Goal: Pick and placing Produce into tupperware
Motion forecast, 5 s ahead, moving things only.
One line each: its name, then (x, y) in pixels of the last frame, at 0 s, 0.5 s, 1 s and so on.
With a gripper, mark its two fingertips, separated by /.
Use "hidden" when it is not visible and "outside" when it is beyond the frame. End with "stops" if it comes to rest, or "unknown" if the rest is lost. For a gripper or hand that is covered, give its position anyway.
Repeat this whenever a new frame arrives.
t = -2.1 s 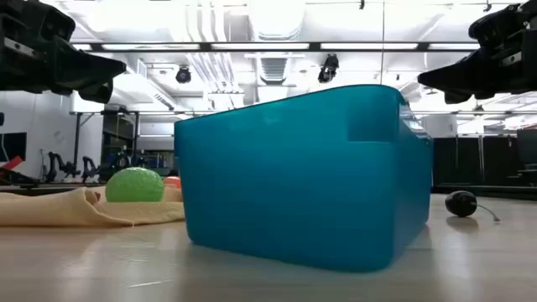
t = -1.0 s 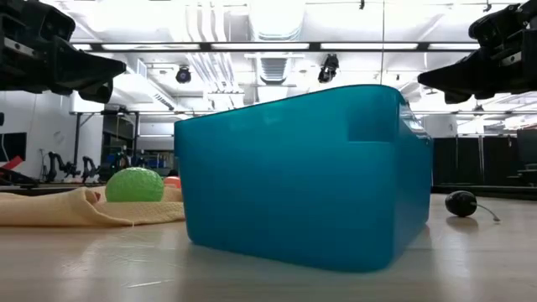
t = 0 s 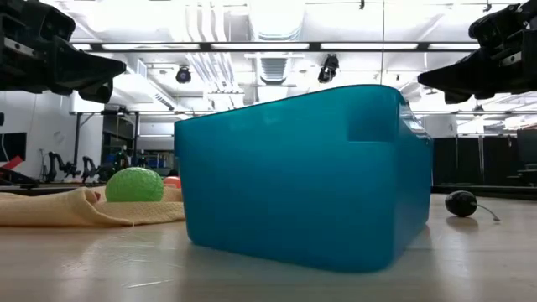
robot's left gripper: (122, 74)/(122, 74) (122, 74)/(122, 74) (122, 70)/(122, 70) (124, 49)/(124, 49) (135, 69)/(132, 66) (140, 74)/(133, 66) (141, 66)/(135, 58) stops
robot's right gripper: (417, 80)/(417, 80) (417, 80)/(417, 80) (417, 80)/(417, 80) (417, 80)/(417, 80) (428, 29)/(422, 35) outside outside/(428, 19) (415, 40)/(432, 53) (419, 93)/(441, 94) (443, 117)/(469, 114) (443, 162)/(472, 160)

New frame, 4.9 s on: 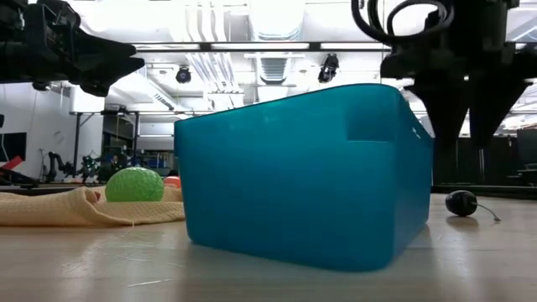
dark cherry with stem: (461, 203) (461, 203) (461, 203) (463, 203) (463, 198) (462, 189) (423, 137) (384, 85) (368, 75) hidden hidden
robot's right gripper: (449, 153)/(477, 149) (442, 198)/(474, 199) (447, 212)/(480, 215) (450, 213)/(479, 215) (457, 214)/(470, 215) (456, 196)/(467, 198) (415, 118)/(425, 125) (362, 53)/(370, 65) (365, 105)/(372, 114) (370, 145)/(377, 150) (368, 145)/(379, 153)

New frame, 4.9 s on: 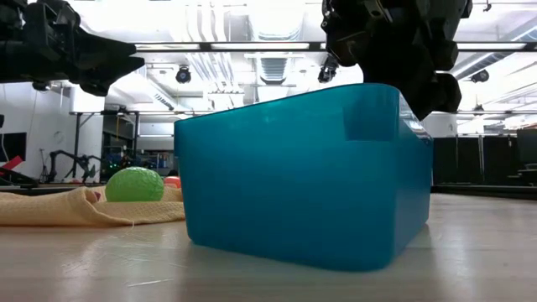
robot's left gripper: (141, 66)/(135, 58) (141, 66)/(135, 58) (141, 65)/(135, 58) (141, 63)/(135, 54) (140, 55)/(135, 45) (140, 54)/(135, 44) (141, 56)/(136, 47) (141, 58)/(137, 49) stops
robot's right gripper: (369, 146)/(378, 153) (364, 145)/(377, 154) (295, 68)/(306, 74) outside outside outside/(307, 12) (299, 29)/(304, 44) (271, 57)/(273, 69) (266, 104)/(268, 116) (269, 150)/(272, 160) (270, 179)/(272, 186)

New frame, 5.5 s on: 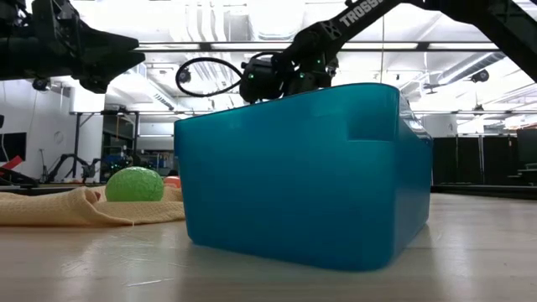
long green vegetable: hidden hidden hidden hidden hidden hidden hidden (277, 96) (299, 81) (312, 95) hidden
robot's right gripper: (271, 190)/(274, 195) (274, 195)/(277, 199) (275, 198)/(278, 199) (275, 198)/(278, 199) (278, 198)/(279, 198) (276, 182)/(277, 184) (274, 144)/(275, 149) (287, 109)/(287, 118) (308, 95)/(308, 107) (323, 116)/(327, 124) (364, 159)/(366, 160)

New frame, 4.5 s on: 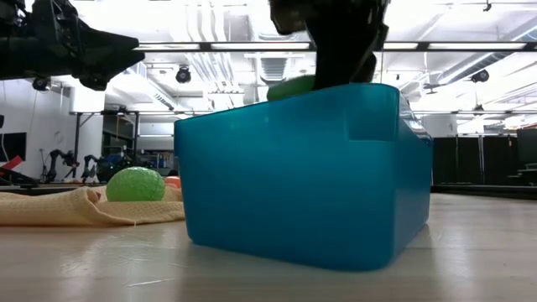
teal plastic container: (304, 177) (314, 178) stops
robot's right gripper: (323, 116)/(327, 124) (364, 159)/(366, 160) (360, 164)/(363, 166) (355, 162)/(360, 165) (350, 154)/(356, 159) (309, 77)/(316, 92) (275, 69)/(279, 81) (260, 109)/(267, 117) (244, 158)/(256, 163) (242, 189)/(255, 191) (243, 194)/(255, 196)

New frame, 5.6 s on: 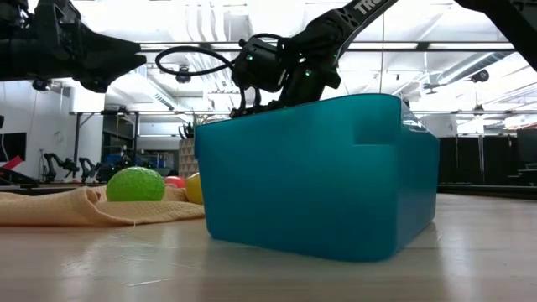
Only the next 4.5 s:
slim yellow vegetable: hidden hidden hidden (276, 92) (304, 88) hidden hidden hidden hidden hidden
robot's right gripper: (251, 201)/(259, 201) (256, 201)/(256, 201) (255, 189)/(255, 189) (272, 132)/(272, 132) (315, 86)/(315, 87) (350, 110)/(350, 110) (357, 136)/(357, 136) (359, 139)/(359, 140) (357, 138)/(359, 140) (349, 136)/(357, 140)

